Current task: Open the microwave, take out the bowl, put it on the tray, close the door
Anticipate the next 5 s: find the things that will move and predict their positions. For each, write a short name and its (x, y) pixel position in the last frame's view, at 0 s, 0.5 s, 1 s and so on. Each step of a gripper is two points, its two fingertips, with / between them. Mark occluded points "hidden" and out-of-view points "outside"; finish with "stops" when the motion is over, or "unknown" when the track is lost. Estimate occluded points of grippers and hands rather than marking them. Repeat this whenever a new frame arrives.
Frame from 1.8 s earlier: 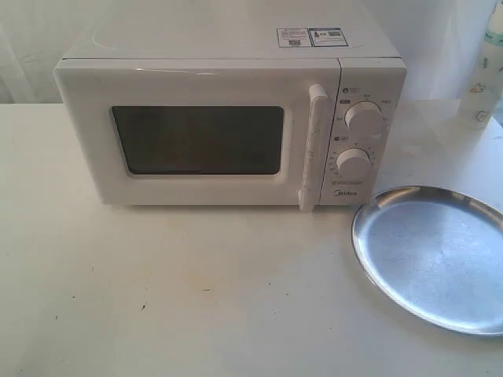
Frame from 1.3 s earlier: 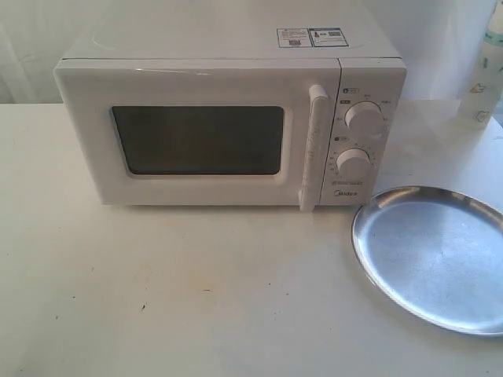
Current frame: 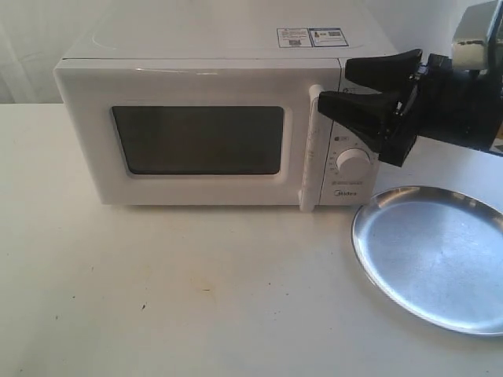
white microwave door: (201, 134) (201, 134) (200, 134) (199, 138) (196, 152) (195, 156) (182, 172) (169, 185) (164, 188) (129, 215) (61, 223)
robot's right gripper: (294, 70)/(315, 29) (288, 130)/(308, 95) (249, 165)/(265, 133) (245, 169)/(257, 139) (244, 183)/(246, 170) (248, 198)/(254, 158) (258, 226)/(258, 198) (237, 297)/(235, 258) (277, 20)/outside (194, 149)/(215, 126) (106, 150)/(130, 108)

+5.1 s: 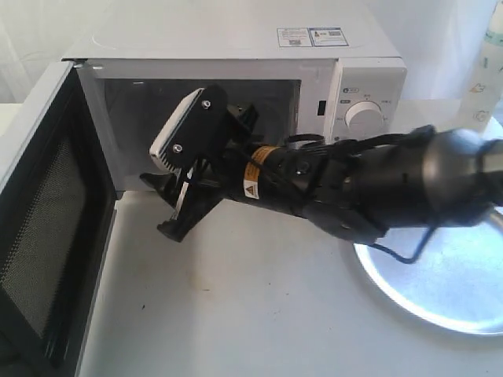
white microwave door: (41, 222) (41, 222) (41, 222) (41, 222) (41, 222) (41, 222) (41, 222) (41, 222) (48, 219) (159, 169) (200, 140)
cream bowl: hidden (207, 130) (197, 146) (238, 183) (405, 220) (429, 202) (432, 202) (428, 207) stops
robot's right gripper: (97, 161)/(128, 109) (131, 133)/(155, 101) (126, 128)/(127, 125) (149, 192)/(149, 187) (344, 207)/(346, 203) (372, 182)/(374, 179) (352, 164)/(365, 148) (335, 99)/(336, 99) outside outside outside

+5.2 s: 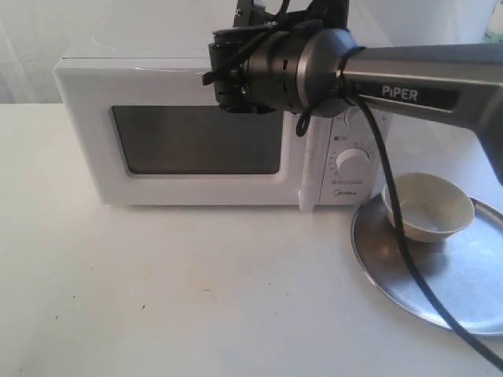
robot's right gripper: outside outside (364, 181)/(364, 181) (367, 179)/(367, 179) outside outside outside outside outside outside outside

